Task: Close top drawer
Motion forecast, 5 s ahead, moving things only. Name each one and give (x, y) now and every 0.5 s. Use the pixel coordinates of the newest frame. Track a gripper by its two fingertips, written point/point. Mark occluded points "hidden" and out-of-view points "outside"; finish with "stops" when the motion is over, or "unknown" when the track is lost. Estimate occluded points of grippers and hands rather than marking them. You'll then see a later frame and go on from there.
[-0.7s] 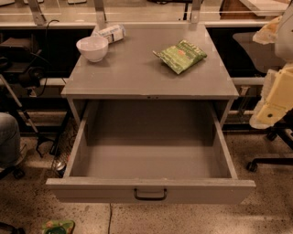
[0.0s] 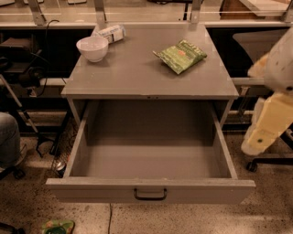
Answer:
gray drawer with black handle: (151, 152) (151, 152) (151, 152) (151, 152) (151, 152) (151, 152) (151, 146) (151, 140) (151, 139) (150, 135) (150, 127)
robot gripper with yellow fingers: (247, 150)/(250, 73) outside outside outside outside (214, 218)/(217, 203) (206, 205)/(209, 194) (201, 194)/(203, 185) (201, 185)/(202, 177) (200, 172)/(201, 165) (195, 157)/(197, 150)

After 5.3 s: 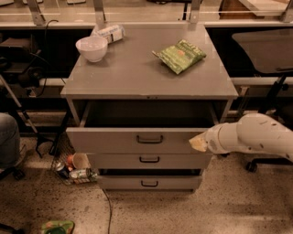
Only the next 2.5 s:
gray drawer with black handle: (150, 122) (150, 120) (150, 117) stops
robot gripper with yellow fingers: (191, 145)/(193, 138) (190, 138)/(191, 132) (188, 132)/(190, 126) (187, 130)/(189, 125) (186, 128)/(187, 123) (185, 127)/(187, 122)

